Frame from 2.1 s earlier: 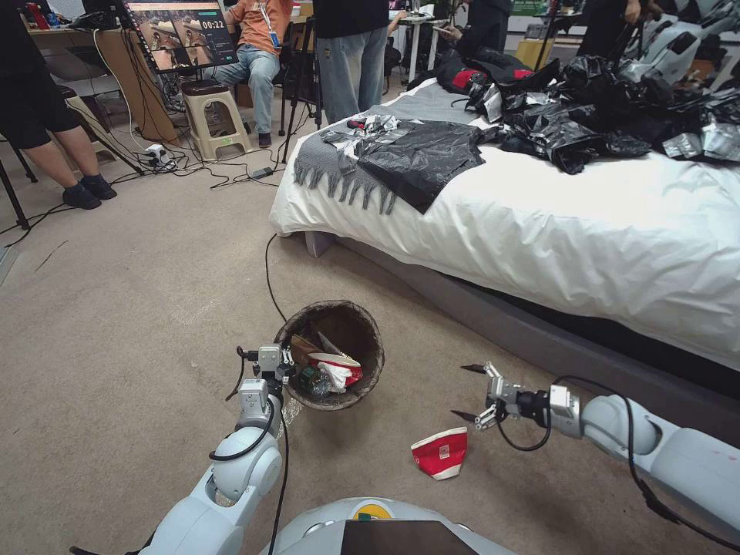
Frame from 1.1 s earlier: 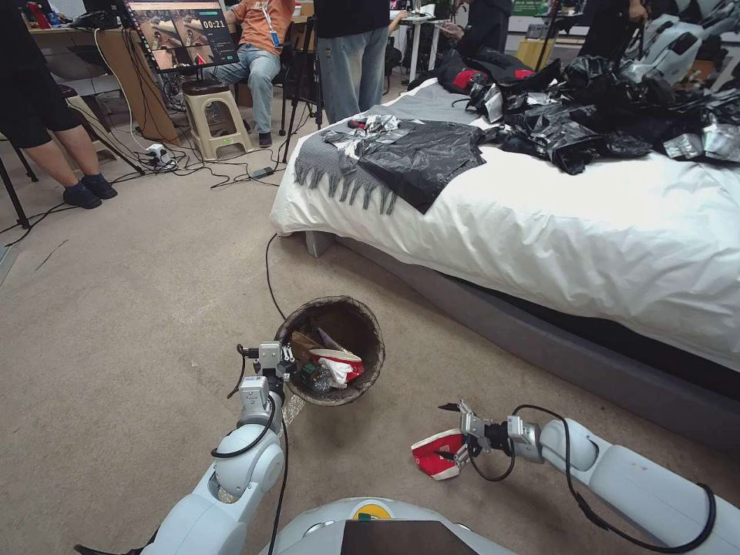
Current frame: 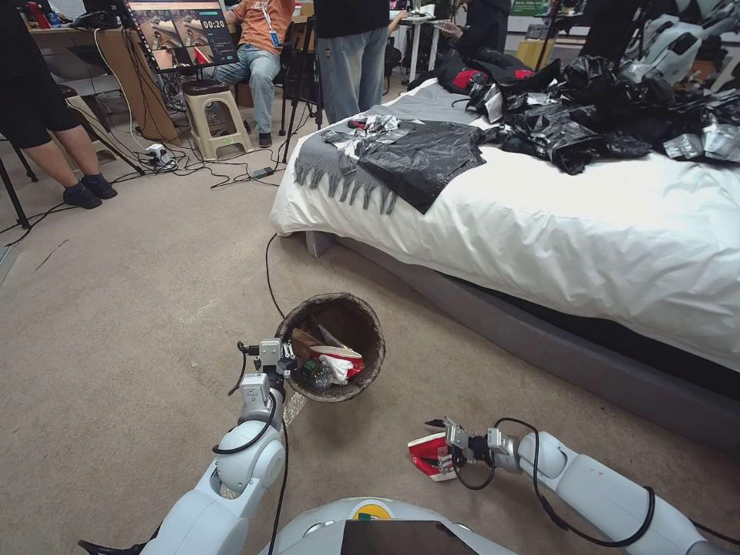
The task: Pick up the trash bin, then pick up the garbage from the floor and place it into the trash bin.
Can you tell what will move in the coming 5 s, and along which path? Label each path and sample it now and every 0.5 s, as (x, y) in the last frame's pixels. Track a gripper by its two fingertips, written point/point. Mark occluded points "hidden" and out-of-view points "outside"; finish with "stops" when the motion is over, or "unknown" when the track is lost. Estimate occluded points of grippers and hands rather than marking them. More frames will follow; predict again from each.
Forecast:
round trash bin with dark liner: (332, 347) (331, 347) (333, 347) (338, 352) (345, 362) (352, 369) (354, 367) (354, 364) (353, 364) (351, 364) (346, 361)
red and white paper carton: (435, 456) (436, 467) (433, 439) (431, 376) (430, 291) (387, 296) (356, 345) (344, 368) (335, 361) (327, 360) (321, 356)
robot's left gripper: (289, 328)/(289, 328) (288, 328)/(288, 328) (289, 327)/(289, 327) (292, 328)/(292, 328) (302, 338)/(302, 338) (313, 344)/(313, 344) (313, 342)/(314, 342) stops
robot's right gripper: (427, 427)/(423, 462) (417, 448)/(415, 463) (416, 456)/(416, 456) (419, 404)/(419, 404) (443, 259)/(443, 259) (397, 255)/(397, 255) (340, 338)/(339, 338) (334, 357)/(334, 357) (340, 343)/(327, 358) (354, 328)/(323, 362) (415, 260)/(371, 284)

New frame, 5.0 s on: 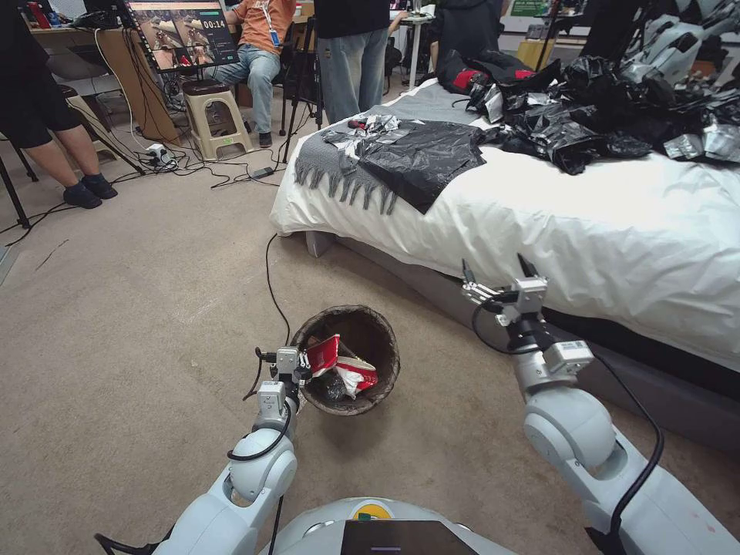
round trash bin with dark liner: (346, 361) (338, 355) (338, 353) (335, 351) (334, 350) (335, 349) (337, 347) (339, 348) (342, 357) (346, 367) (349, 375)
red and white paper carton: (321, 356) (314, 350) (313, 349) (311, 348) (310, 348) (311, 347) (312, 346) (315, 347) (321, 357) (327, 367) (332, 375)
robot's left gripper: (309, 339)/(310, 339) (299, 334)/(299, 334) (295, 332)/(295, 332) (292, 331)/(292, 331) (292, 331)/(292, 331) (292, 331)/(292, 331) (293, 329)/(293, 329) (296, 328)/(297, 328) (309, 349)/(309, 349) (310, 361)/(311, 361) (312, 365)/(312, 365)
robot's right gripper: (415, 260)/(371, 284) (533, 287)/(480, 288) (522, 303)/(472, 302) (515, 302)/(465, 301) (513, 303)/(464, 302) (513, 303)/(464, 302) (514, 303)/(464, 301) (511, 303)/(462, 301) (512, 303)/(463, 300) (507, 304)/(459, 301) (504, 306)/(455, 303)

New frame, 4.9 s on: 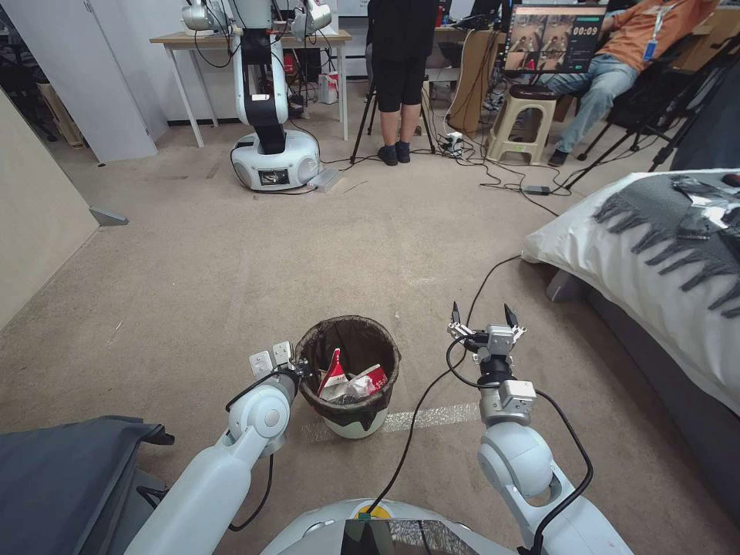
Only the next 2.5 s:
robot's left gripper: (311, 365)/(312, 365) (308, 365)/(322, 360) (312, 346)/(344, 336) (295, 322)/(333, 316) (226, 318)/(275, 317) (223, 347)/(270, 341)
robot's right gripper: (504, 306)/(455, 303) (499, 308)/(451, 305) (494, 311)/(446, 308) (497, 314)/(449, 309) (515, 316)/(465, 309) (518, 327)/(468, 322)

